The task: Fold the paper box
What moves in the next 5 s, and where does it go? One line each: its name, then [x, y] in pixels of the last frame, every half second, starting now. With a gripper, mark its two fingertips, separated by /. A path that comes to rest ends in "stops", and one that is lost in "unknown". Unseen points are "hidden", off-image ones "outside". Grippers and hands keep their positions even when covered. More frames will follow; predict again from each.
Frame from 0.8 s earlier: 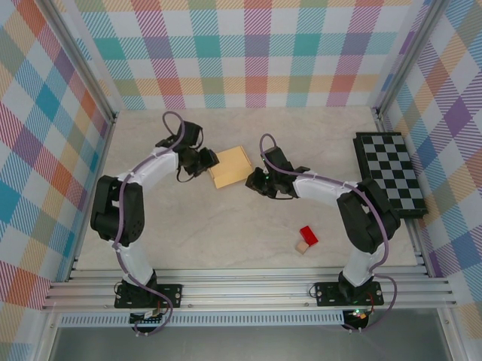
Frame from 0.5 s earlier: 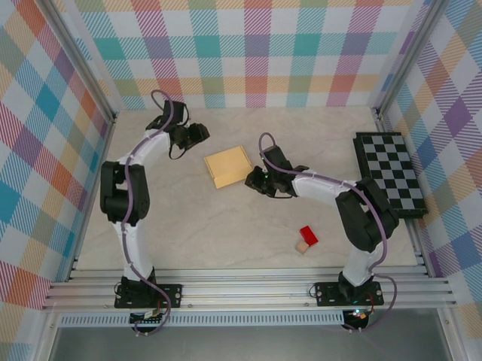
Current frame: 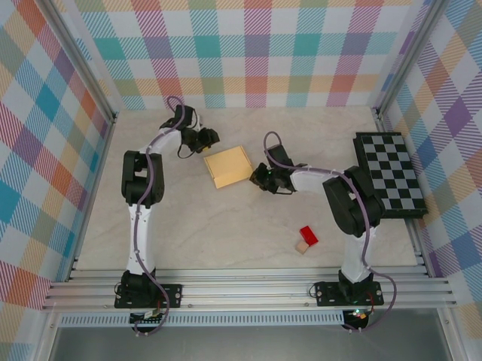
tan paper box: [229, 167] [229, 167] [229, 169] [230, 174] [231, 179] [231, 181] [230, 184] [230, 186] [231, 185] stops
robot's left gripper: [211, 147]/[219, 142] [215, 153]/[223, 148] [221, 156]/[227, 153] [225, 157]/[231, 153] [226, 163]/[233, 158] [209, 169]/[217, 163] [208, 177]/[216, 171] [211, 182]/[218, 176] [207, 187]/[214, 180] [209, 191]/[214, 183] [212, 189]/[217, 180]
robot's right gripper: [252, 180]/[253, 181] [254, 177]/[256, 178] [251, 174]/[252, 175] [250, 173]/[251, 174] [256, 176]/[258, 178] [266, 182]/[268, 184] [238, 205]/[239, 206] [229, 204]/[230, 205] [229, 205]/[230, 206] [232, 206]/[233, 206] [236, 203]/[236, 204]

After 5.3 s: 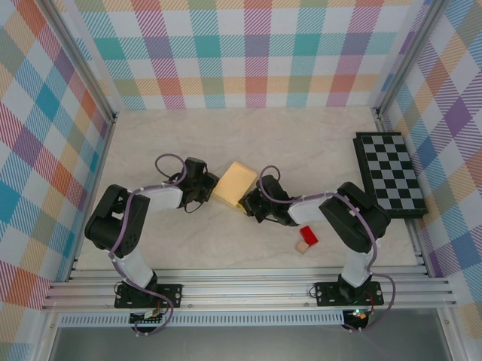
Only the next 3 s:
robot's left gripper: [213, 191]/[218, 183] [214, 197]/[220, 189] [208, 189]/[216, 183] [152, 180]/[167, 174] [146, 182]/[171, 177] [152, 181]/[177, 178] [153, 180]/[178, 177]
robot's right gripper: [238, 203]/[239, 204] [249, 202]/[249, 203] [275, 193]/[277, 195] [315, 155]/[334, 158] [326, 161]/[352, 167] [330, 172]/[356, 178] [319, 179]/[345, 180]

